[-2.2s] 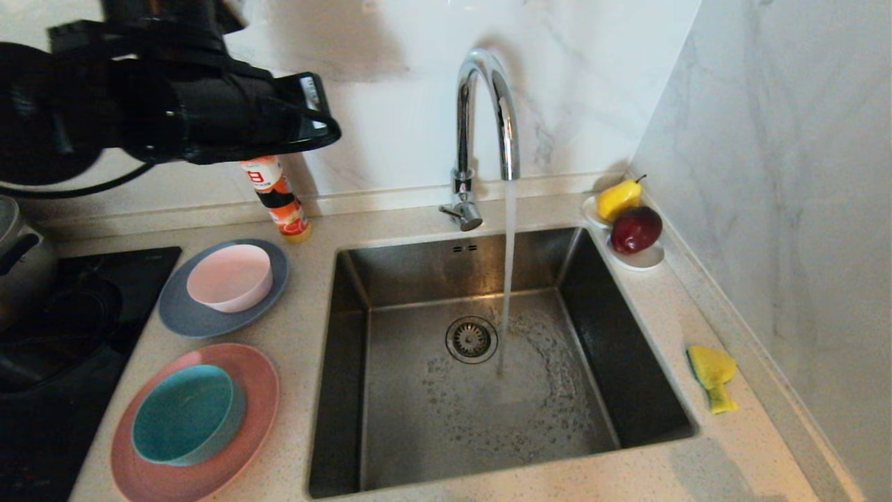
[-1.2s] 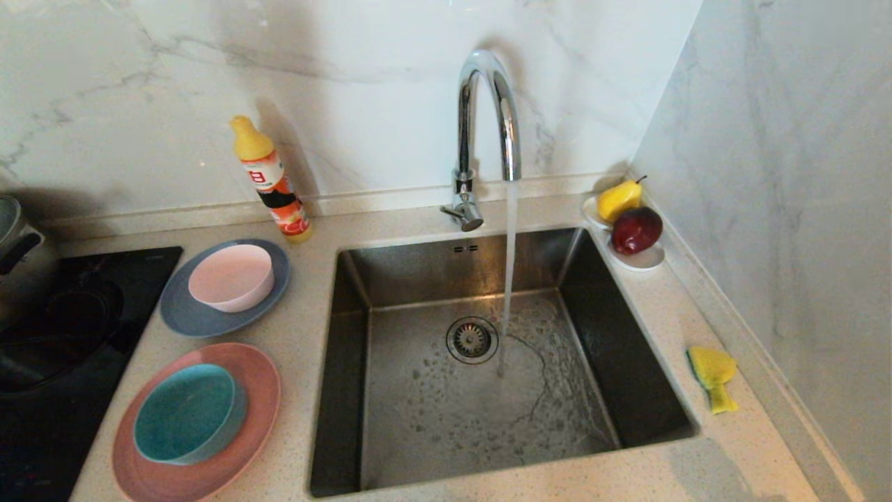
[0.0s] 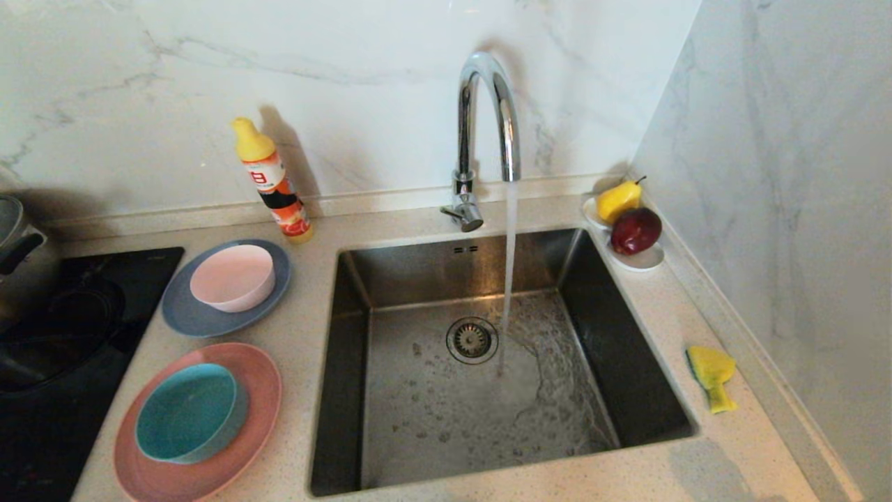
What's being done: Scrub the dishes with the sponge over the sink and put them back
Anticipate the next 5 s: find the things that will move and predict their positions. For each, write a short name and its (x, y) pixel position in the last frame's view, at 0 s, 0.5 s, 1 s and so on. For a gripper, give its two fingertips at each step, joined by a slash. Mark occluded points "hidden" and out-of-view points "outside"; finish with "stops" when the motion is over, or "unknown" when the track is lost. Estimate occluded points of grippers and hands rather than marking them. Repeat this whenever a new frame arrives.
robot's right gripper: outside outside outside outside outside (789, 419)/(790, 418) (741, 442)/(770, 434) (706, 426)/(761, 418) (688, 404)/(750, 400) (690, 394)/(747, 391) (719, 397)/(720, 397)

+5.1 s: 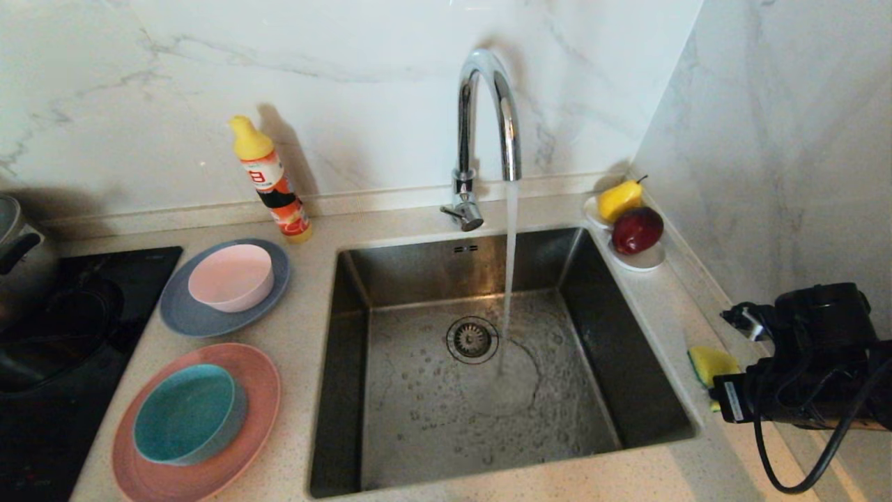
yellow and green sponge: (715, 378) (720, 385) (721, 393) (713, 410) (709, 433) (709, 430) (707, 427) (705, 425) stops
robot's left gripper: outside outside outside outside outside outside outside (76, 327)/(84, 324) (107, 340)/(156, 311) (127, 339)/(183, 301) (146, 337)/(204, 296)
robot's right gripper: (719, 397)/(720, 397) (728, 391)/(729, 391) (726, 409)/(727, 408) (705, 423)/(706, 423) (709, 453)/(710, 453) (712, 450)/(713, 450) (709, 441)/(710, 441) (708, 437)/(709, 437) (703, 437)/(704, 437) stops

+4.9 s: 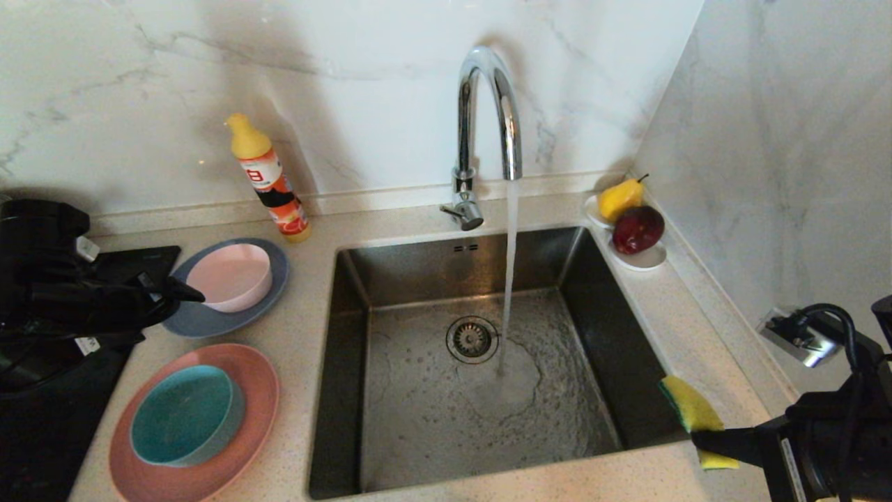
pink bowl: (230, 278) (230, 278) (230, 278) (230, 278) (230, 278) (228, 279) (223, 282) (216, 282) (216, 271) (225, 245) (235, 220)
yellow and green sponge: (698, 423) (701, 420) (699, 423) (697, 420) (692, 407) (688, 406) (687, 407) (684, 405) (685, 404) (688, 402) (692, 401)
robot's left gripper: (141, 338)/(198, 298) (155, 337)/(212, 296) (149, 313)/(209, 275) (166, 295)/(225, 265) (180, 300)/(236, 273) (172, 299)/(230, 273) (165, 306)/(220, 280) (190, 292)/(191, 291) (173, 290)/(173, 290) (127, 236)/(127, 236) (152, 201)/(153, 200)
robot's right gripper: (699, 436)/(700, 436) (701, 434)/(702, 434) (700, 437)/(701, 437) (696, 421)/(697, 421) (692, 420)/(693, 419) (686, 419)/(688, 419) (685, 419)/(686, 418) (683, 418)/(685, 418) (682, 416)/(683, 416) (682, 417)/(683, 417) (689, 415)/(690, 415)

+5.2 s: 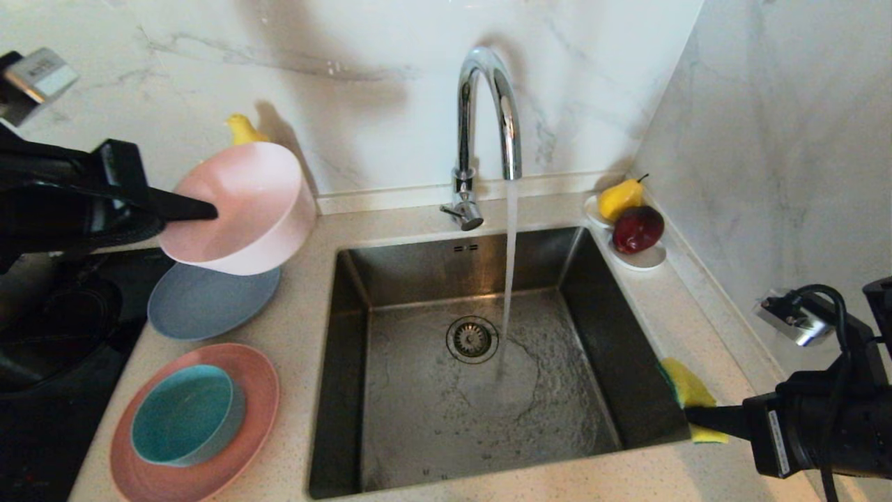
pink bowl: (238, 209) (329, 240) (420, 270) (492, 295) (490, 296) (489, 297) (473, 290) (416, 256) (380, 208) (355, 145) (332, 118)
yellow and green sponge: (694, 400) (700, 397) (706, 394) (711, 392) (709, 393) (708, 394) (704, 397) (695, 407) (679, 402) (673, 407) (673, 407)
robot's left gripper: (211, 214)/(211, 213) (369, 262)/(369, 262) (438, 284)/(439, 283) (457, 289)/(458, 289) (468, 288)/(468, 288) (469, 288)/(470, 288) (426, 292)/(426, 291) (365, 250)/(366, 250) (331, 193)/(332, 193) (302, 133)/(303, 132) (273, 98)/(274, 97)
robot's right gripper: (693, 413)/(694, 413) (696, 410)/(697, 409) (707, 406)/(708, 405) (710, 403)/(712, 403) (709, 401)/(710, 400) (707, 402)/(708, 402) (704, 410)/(705, 410) (696, 422)/(697, 422) (677, 414)/(678, 414) stops

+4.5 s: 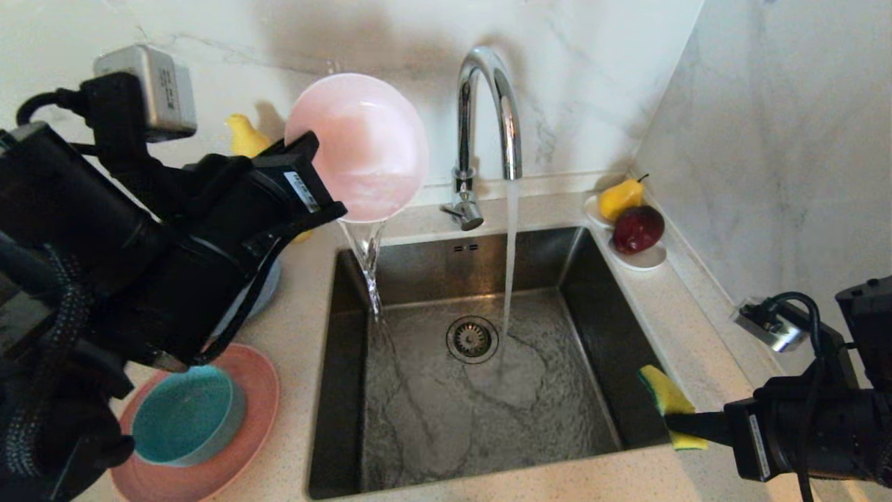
pink bowl: (357, 148) (330, 112) (362, 208) (387, 349) (423, 354) (445, 356) (445, 357) (447, 363) (451, 369) (452, 365) (453, 356)
yellow and green sponge: (673, 407) (673, 407) (670, 406) (642, 417) (555, 398) (490, 381) (468, 356) (461, 342) (459, 339) (473, 350) (466, 376)
robot's left gripper: (305, 138)/(306, 137) (274, 98)/(275, 98) (323, 200)/(324, 200) (346, 323)/(347, 323) (373, 320)/(374, 320) (403, 323)/(404, 323) (398, 327)/(399, 327) (401, 332)/(402, 332) (403, 335)/(404, 335) (403, 330)/(404, 331) (403, 324)/(404, 324)
robot's right gripper: (673, 420)/(674, 419) (673, 420)/(675, 419) (672, 419)/(673, 419) (641, 430)/(642, 429) (545, 399)/(546, 399) (481, 399)/(483, 398) (458, 362)/(460, 362) (464, 339)/(465, 339) (448, 340)/(449, 340) (474, 355)/(475, 355) (473, 387)/(474, 387)

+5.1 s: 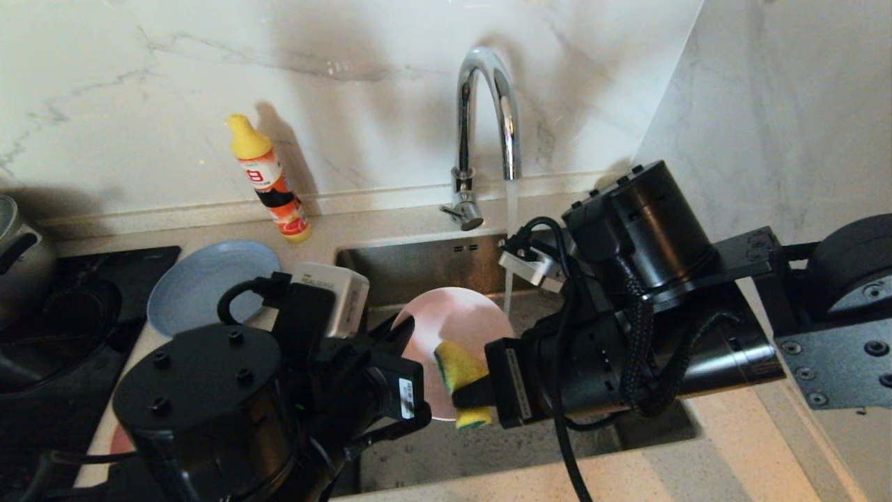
pink bowl: (453, 353) (452, 351) (454, 350) (454, 346) (453, 347) (447, 337) (470, 335) (488, 325) (504, 314) (507, 311) (485, 325)
yellow and green sponge: (463, 383) (444, 398) (470, 368) (486, 322) (506, 292) (590, 264) (664, 298) (676, 308) (678, 314) (671, 313) (666, 311)
robot's left gripper: (404, 321)/(405, 321) (404, 318)/(405, 318) (405, 317)/(406, 318) (406, 313)/(407, 314) (404, 316)/(405, 317) (400, 311)/(401, 311) (430, 322)/(431, 322) (451, 313)/(452, 313) (467, 309)/(468, 309) (474, 306)/(475, 306) (435, 317)/(436, 317)
robot's right gripper: (461, 395)/(462, 395) (426, 415)/(427, 415) (478, 375)/(479, 375) (493, 313)/(494, 314) (511, 275)/(512, 275) (590, 263)/(591, 264) (667, 301)/(667, 302) (678, 310)/(679, 311) (677, 316)/(678, 316) (667, 310)/(668, 310) (665, 313)/(666, 314)

